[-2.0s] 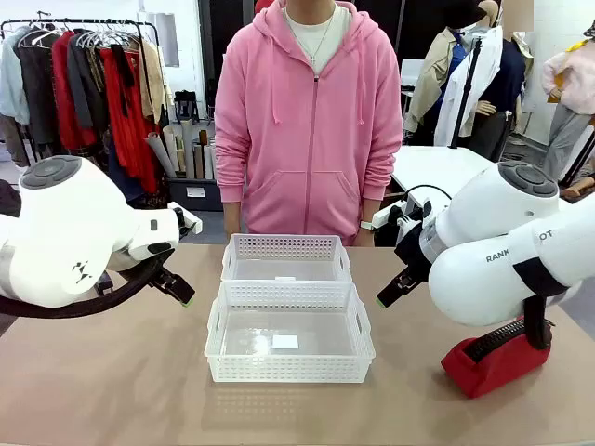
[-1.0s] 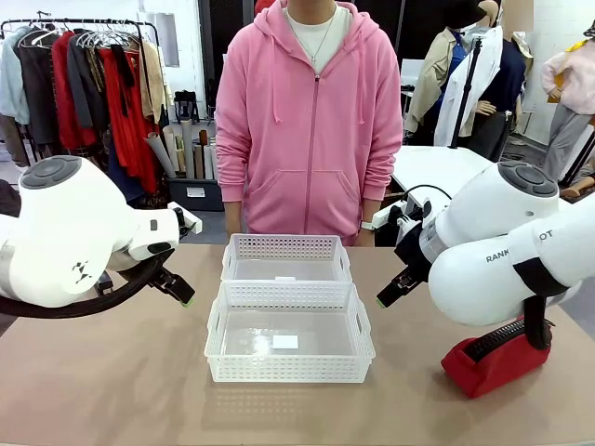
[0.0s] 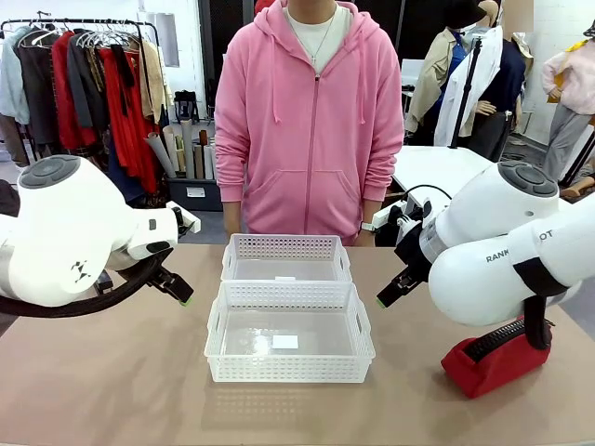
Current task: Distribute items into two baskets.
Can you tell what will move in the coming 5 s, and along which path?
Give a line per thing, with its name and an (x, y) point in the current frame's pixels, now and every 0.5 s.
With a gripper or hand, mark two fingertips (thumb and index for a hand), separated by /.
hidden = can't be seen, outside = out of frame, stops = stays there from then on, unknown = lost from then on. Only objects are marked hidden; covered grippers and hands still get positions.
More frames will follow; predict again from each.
left gripper: (184, 305)/(190, 299) (183, 294)/(189, 288) (151, 255)/(154, 248) (86, 213)/(90, 207) (43, 191)/(46, 186) (23, 183)/(27, 177) stops
right gripper: (383, 308)/(377, 301) (384, 296)/(379, 291) (395, 250)/(391, 244) (425, 217)/(421, 212) (469, 198)/(465, 192) (502, 200)/(498, 194) (524, 201)/(520, 195) (530, 202)/(526, 196) stops
hand on the left: (239, 253)/(234, 263) (240, 253)/(235, 263) (241, 253)/(236, 263) (242, 253)/(237, 263) (243, 253)/(238, 263) (244, 252)/(240, 262) (253, 249)/(248, 260) (250, 248)/(246, 259) (235, 250)/(230, 261) (229, 253)/(225, 263) (226, 255)/(221, 265)
hand on the right: (354, 250)/(359, 261) (354, 251)/(359, 262) (355, 251)/(359, 262) (356, 251)/(360, 262) (357, 251)/(361, 262) (351, 244)/(359, 258) (384, 196)/(390, 213) (420, 242)/(463, 259) (422, 260)/(469, 276) (419, 258)/(466, 274) (417, 258)/(464, 273)

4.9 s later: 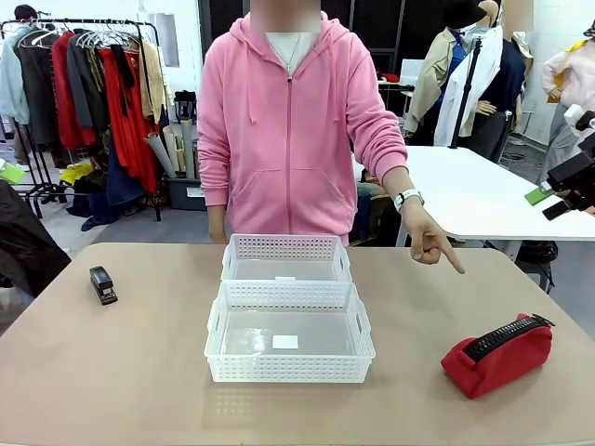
right gripper: (530, 203)/(526, 197) (530, 203)/(526, 197) (531, 209)/(527, 203) (539, 234)/(527, 222) (554, 271)/(527, 246) (570, 309)/(526, 271) (569, 326)/(523, 287) (560, 341)/(513, 304) (549, 357)/(503, 321) (542, 360)/(501, 327) (535, 363)/(500, 333)
hand on the right: (416, 257)/(463, 272) (421, 260)/(467, 276) (426, 262)/(472, 280) (429, 264)/(474, 282) (426, 265)/(471, 283) stops

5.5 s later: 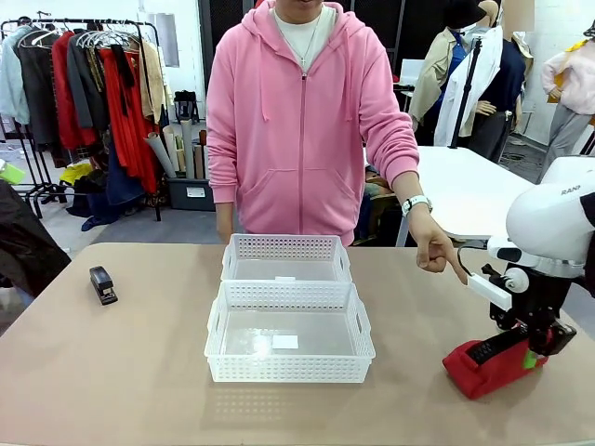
red zippered pouch: (498, 359) (502, 363) (501, 359) (484, 304) (469, 246) (470, 221) stops
right gripper: (527, 366)/(498, 338) (519, 361)/(505, 345) (510, 353)/(505, 345) (491, 301)/(488, 293) (473, 244)/(472, 237) (475, 220)/(474, 212) stops
hand on the left: (232, 254)/(227, 264) (230, 254)/(226, 264) (231, 254)/(226, 265) (238, 255)/(234, 265) (247, 256)/(243, 266) (254, 251)/(250, 261) (271, 231)/(269, 241) (292, 203)/(289, 212) (305, 187)/(296, 197) (299, 205)/(284, 219) (300, 207)/(285, 220)
hand on the right: (422, 266)/(467, 283) (373, 239)/(393, 252) (350, 240)/(355, 251) (353, 249)/(358, 260) (365, 251)/(370, 262) (365, 252)/(369, 263) (362, 252)/(366, 264) (359, 252)/(363, 263) (353, 250)/(357, 261) (349, 248)/(352, 259) (348, 250)/(352, 261)

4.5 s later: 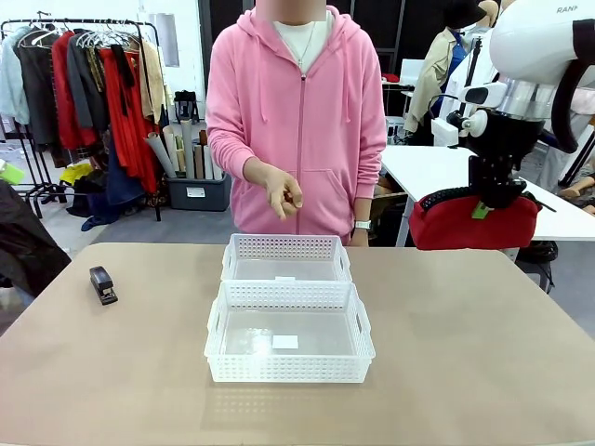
red zippered pouch: (473, 219) (473, 220) (475, 229) (468, 248) (443, 265) (417, 276) (393, 290) (395, 292) (436, 273) (476, 254) (500, 242)
right gripper: (478, 217)/(476, 210) (478, 218)/(476, 211) (480, 227)/(478, 219) (473, 246)/(471, 239) (446, 263)/(445, 256) (420, 274)/(420, 267) (396, 287)/(396, 279) (399, 290)/(400, 282) (440, 271)/(439, 263) (481, 252)/(479, 244) (506, 241)/(503, 233)
hand on the left: (299, 205)/(284, 219) (300, 207)/(285, 220) (301, 207)/(287, 220) (303, 207)/(290, 219) (303, 207)/(289, 219) (306, 198)/(294, 208) (329, 155)/(311, 139) (357, 98)/(332, 49) (351, 101)/(327, 54) (345, 103)/(322, 59) (337, 108)/(316, 68)

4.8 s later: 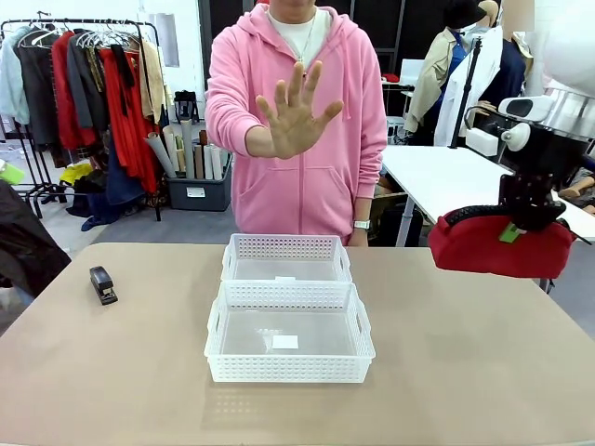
red zippered pouch: (500, 242) (500, 242) (500, 242) (500, 242) (482, 241) (451, 238) (411, 232) (373, 229) (339, 229) (318, 231) (304, 237)
right gripper: (506, 241)/(503, 233) (506, 241)/(503, 233) (506, 241)/(503, 233) (506, 241)/(503, 233) (487, 239)/(485, 232) (457, 237)/(456, 229) (416, 232)/(415, 224) (377, 228)/(378, 221) (343, 226)/(344, 220) (323, 229)/(324, 223) (308, 234)/(309, 228)
hand on the left: (341, 105)/(319, 62) (331, 112)/(313, 76) (310, 161)/(290, 159) (297, 197)/(276, 220) (293, 199)/(273, 226) (290, 198)/(270, 225) (290, 199)/(271, 226) stops

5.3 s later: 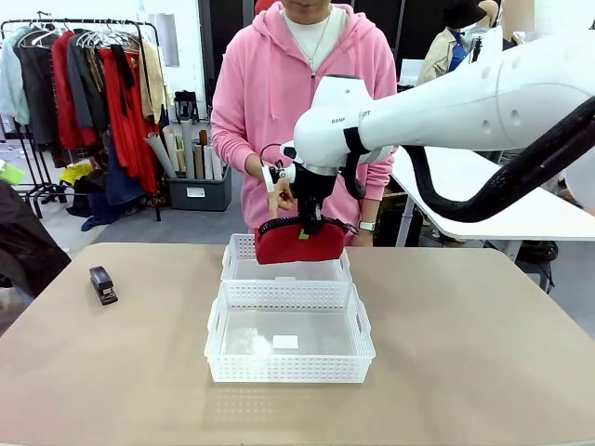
red zippered pouch: (299, 242) (297, 252) (296, 260) stops
right gripper: (303, 239)/(304, 232) (300, 249)/(301, 242) (299, 258)/(300, 252) (299, 264)/(299, 257) (300, 267)/(299, 255) (302, 271)/(297, 250) (303, 265)/(298, 244) (305, 256)/(300, 236) (309, 245)/(303, 225) (313, 233)/(307, 215) (314, 230)/(308, 213)
hand on the left: (293, 201)/(274, 227) (292, 203)/(274, 230) (289, 203)/(273, 226) (260, 236)/(253, 248) (245, 249)/(240, 260) (258, 249)/(252, 260) (242, 251)/(237, 262) (235, 253)/(230, 264) (238, 253)/(233, 263) stops

